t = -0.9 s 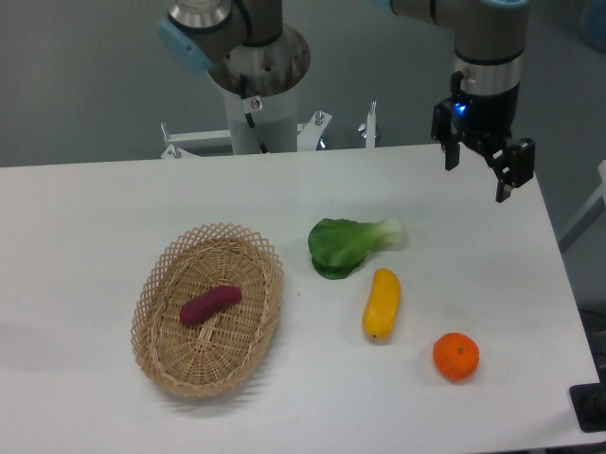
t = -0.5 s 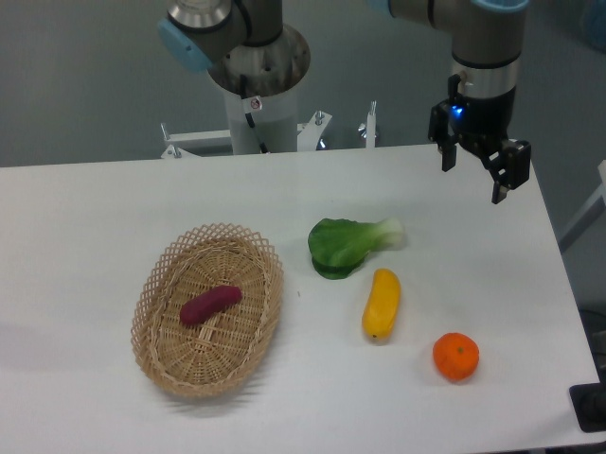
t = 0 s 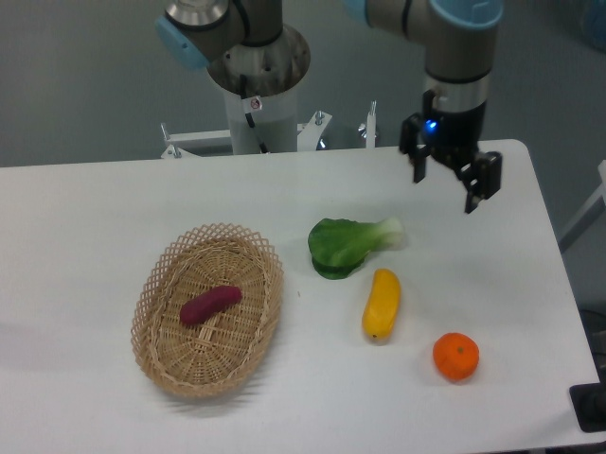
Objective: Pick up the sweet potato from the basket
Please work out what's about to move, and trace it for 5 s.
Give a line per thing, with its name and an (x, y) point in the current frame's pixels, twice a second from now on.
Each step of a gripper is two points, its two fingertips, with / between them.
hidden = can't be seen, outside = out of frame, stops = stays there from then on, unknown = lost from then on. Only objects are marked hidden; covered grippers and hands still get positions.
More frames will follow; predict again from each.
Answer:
purple sweet potato: (210, 305) (210, 305) (210, 305) (210, 305) (210, 305) (210, 305) (222, 307) (241, 312) (259, 316) (335, 299) (416, 270)
gripper: (469, 206)/(422, 178) (392, 259)/(337, 240) (320, 284)/(274, 257) (276, 289)/(237, 258) (241, 305)/(208, 271) (226, 314)/(194, 280) (222, 318)/(204, 300) (218, 313)/(213, 307) (244, 322)/(237, 316) (339, 298)/(332, 292) (428, 269)/(420, 264)

